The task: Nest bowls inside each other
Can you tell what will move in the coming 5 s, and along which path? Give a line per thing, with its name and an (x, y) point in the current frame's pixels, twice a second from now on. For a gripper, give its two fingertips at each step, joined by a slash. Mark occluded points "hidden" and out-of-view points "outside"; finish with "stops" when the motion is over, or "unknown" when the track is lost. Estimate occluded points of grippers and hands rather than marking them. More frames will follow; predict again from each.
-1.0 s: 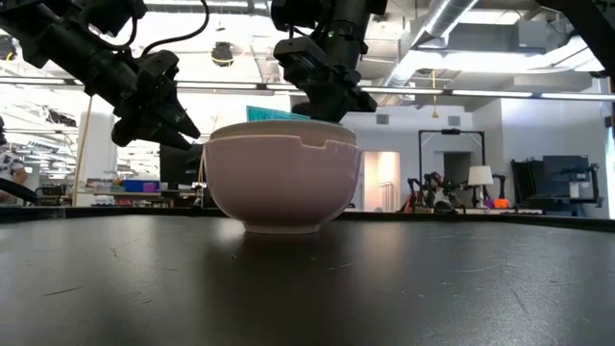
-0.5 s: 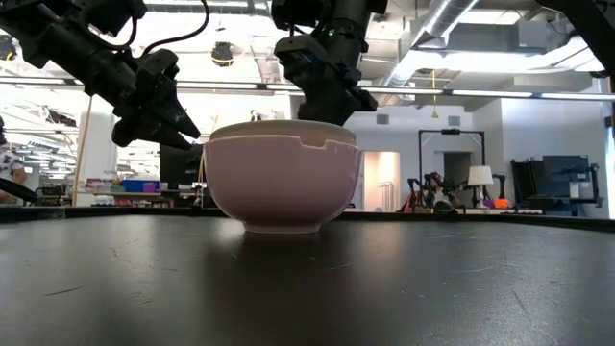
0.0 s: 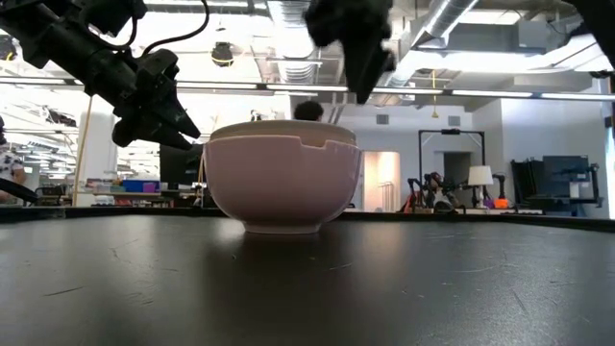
left gripper: (200, 136)/(190, 148) (206, 118)/(201, 135) (215, 71)/(220, 90) (203, 77)/(208, 96) (190, 94)/(195, 111) (181, 112)/(185, 127) (176, 123)/(180, 138) (162, 153)/(164, 166) (152, 173)/(154, 184) stops
right gripper: (354, 92)/(362, 104) (389, 48)/(404, 53) (424, 99)/(422, 107) (440, 102)/(438, 109) (456, 105)/(455, 110) (465, 112)/(465, 117) (470, 130)/(470, 135) (473, 142)/(474, 146) stops

